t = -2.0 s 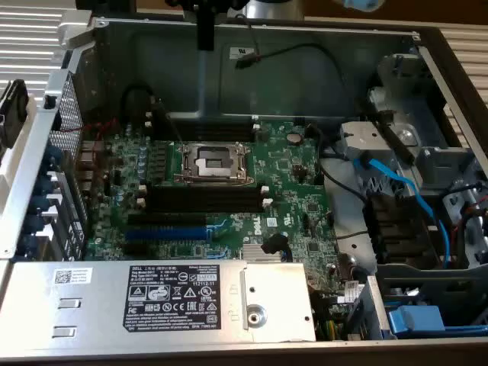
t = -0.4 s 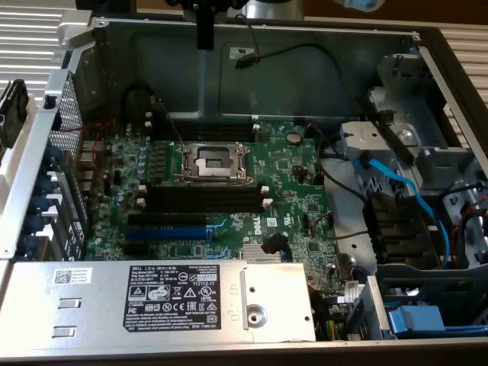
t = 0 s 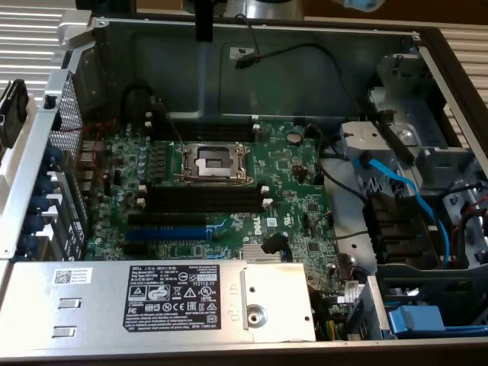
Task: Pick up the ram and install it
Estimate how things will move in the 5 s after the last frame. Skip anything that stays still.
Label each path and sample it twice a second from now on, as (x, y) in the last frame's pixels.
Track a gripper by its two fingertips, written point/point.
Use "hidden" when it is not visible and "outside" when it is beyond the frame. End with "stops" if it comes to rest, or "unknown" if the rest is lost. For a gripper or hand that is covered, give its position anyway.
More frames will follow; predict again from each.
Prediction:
gripper: (202, 40)/(202, 40) (197, 35)/(197, 35) (183, 34)/(183, 34) (169, 34)/(169, 34) (156, 34)/(156, 34) (151, 34)/(151, 34) (146, 35)/(146, 35) (124, 35)/(124, 35) (73, 34)/(72, 34) (33, 28)/(33, 28) (7, 27)/(7, 27)

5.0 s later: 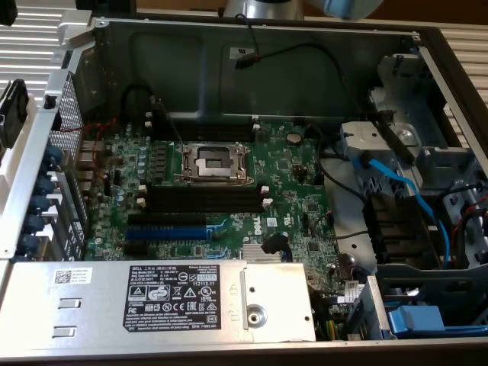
gripper: (7, 27)/(7, 27) outside outside outside outside outside outside outside outside outside outside

